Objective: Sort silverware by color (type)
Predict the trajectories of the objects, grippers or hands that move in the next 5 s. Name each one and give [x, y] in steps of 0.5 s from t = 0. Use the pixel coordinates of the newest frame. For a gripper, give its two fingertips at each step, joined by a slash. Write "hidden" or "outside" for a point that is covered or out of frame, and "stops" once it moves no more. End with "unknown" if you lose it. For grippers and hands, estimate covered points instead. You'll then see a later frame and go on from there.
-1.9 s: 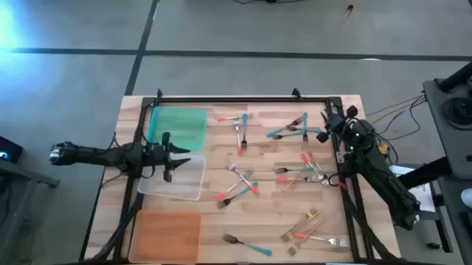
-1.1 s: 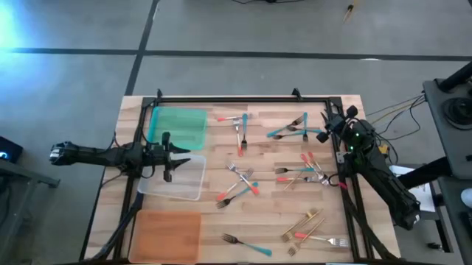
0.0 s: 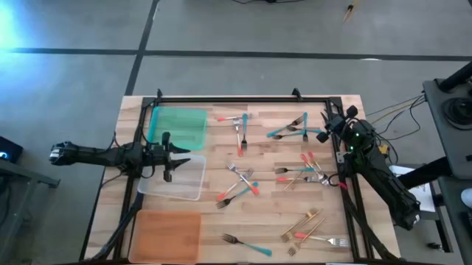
robot's right gripper: [318, 115]/[320, 113] [318, 115]/[320, 113] [318, 115]/[320, 113] [318, 115]/[320, 113] [318, 115]/[320, 113] [318, 114]/[320, 113] [319, 111]/[321, 111] [317, 108]/[318, 108] [310, 105]/[311, 105] [314, 112]/[316, 111] [313, 124]/[318, 123]

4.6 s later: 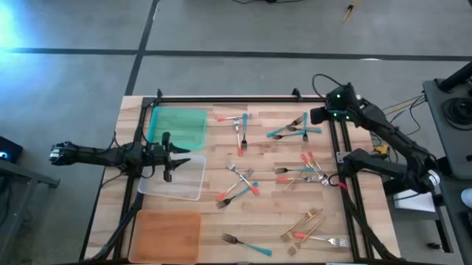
teal-handled dark fork: [305, 127] [305, 127] [305, 127] [305, 127] [305, 127] [305, 127] [306, 127] [308, 126] [306, 115] [287, 112] [256, 122]
robot's right gripper: [315, 114]/[318, 114] [312, 125]/[317, 124] [311, 128]/[315, 128] [306, 125]/[310, 125] [305, 124]/[310, 124] [304, 126]/[308, 126] [306, 125]/[306, 125] [309, 121]/[309, 121] [310, 106]/[310, 106] [280, 100]/[280, 100] [250, 120]/[250, 120]

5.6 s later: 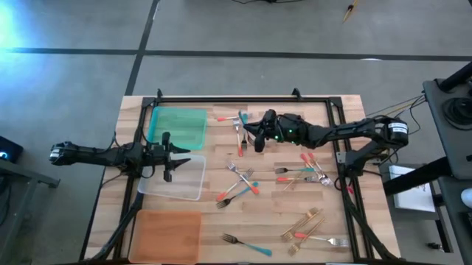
teal-handled dark fork: [246, 127] [246, 127] [246, 125] [247, 124] [245, 123] [233, 126] [221, 128] [211, 131] [210, 133] [209, 134] [209, 136]
robot's left gripper: [190, 152]/[191, 159] [188, 147]/[189, 153] [176, 135]/[177, 142] [175, 135]/[175, 141] [169, 118]/[172, 122] [170, 118]/[172, 122] [179, 125]/[181, 129] [182, 126]/[185, 130] [190, 127]/[195, 135] [197, 125]/[203, 133] [196, 122]/[202, 130]
robot's right gripper: [243, 125]/[244, 125] [243, 124]/[243, 124] [244, 122]/[244, 122] [244, 120]/[244, 120] [244, 119]/[245, 119] [240, 126]/[240, 125] [218, 128]/[218, 128] [209, 127]/[209, 127] [207, 130]/[208, 129] [207, 132]/[207, 132] [207, 135]/[207, 135]

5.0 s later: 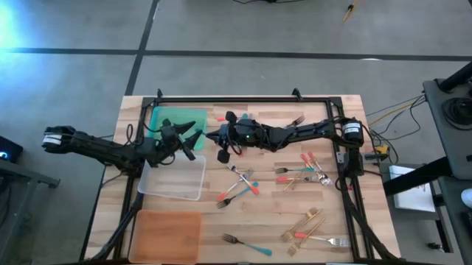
teal-handled dark fork: [209, 136] [208, 135] [203, 130] [177, 115] [172, 116] [175, 121] [177, 120] stops
robot's left gripper: [196, 122]/[202, 130] [200, 127]/[201, 129] [198, 126]/[198, 126] [169, 111]/[169, 111] [172, 113]/[173, 114] [169, 115]/[173, 116] [181, 121]/[185, 123] [185, 123]/[188, 125] stops
robot's right gripper: [207, 135]/[207, 135] [207, 135]/[207, 135] [209, 128]/[209, 127] [216, 124]/[216, 124] [236, 127]/[236, 127] [259, 127]/[261, 123] [282, 136]/[284, 132] [284, 139]/[284, 134] [285, 137]/[286, 133] [284, 140]/[285, 136] [284, 137]/[284, 137]

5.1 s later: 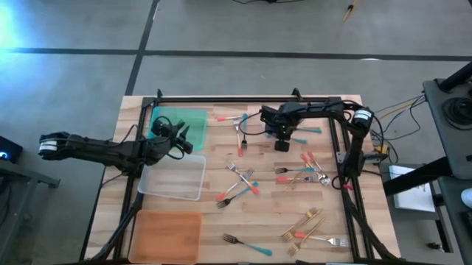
teal-handled dark fork: [291, 138] [269, 126] [242, 125] [220, 122] [217, 119] [215, 121] [215, 122] [214, 122] [212, 121] hidden hidden
robot's left gripper: [185, 124]/[189, 126] [190, 127]/[193, 130] [202, 138]/[203, 142] [208, 129]/[211, 133] [208, 123]/[213, 128] [211, 122]/[217, 128] [214, 122]/[219, 127] [216, 124]/[216, 124] [210, 120]/[210, 120] [179, 121]/[179, 121] [174, 118]/[174, 118]
robot's right gripper: [284, 136]/[284, 136] [263, 122]/[263, 122] [230, 114]/[230, 114] [217, 120]/[217, 120] [214, 116]/[215, 116] [212, 118]/[212, 118] [212, 119]/[212, 119] [212, 119]/[212, 119] [213, 122]/[215, 117] [227, 127]/[229, 122] [228, 128]/[230, 123]

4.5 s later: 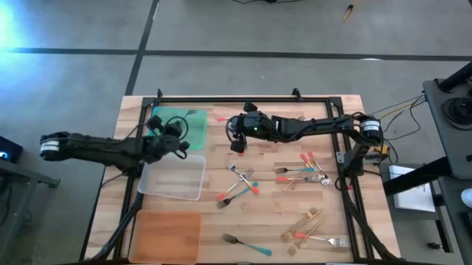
robot's left gripper: [179, 121]/[179, 121] [174, 118]/[174, 118] [174, 121]/[174, 121] [173, 118]/[175, 121] [188, 130]/[191, 133] [210, 127]/[211, 130] stops
robot's right gripper: [227, 127]/[229, 122] [228, 128]/[230, 123] [229, 128]/[230, 124] [231, 128]/[233, 124] [244, 118]/[246, 114] [281, 122]/[283, 119] [292, 126]/[294, 123] [303, 130]/[305, 127] [307, 130]/[309, 127] [301, 129]/[303, 126] [300, 133]/[302, 130]

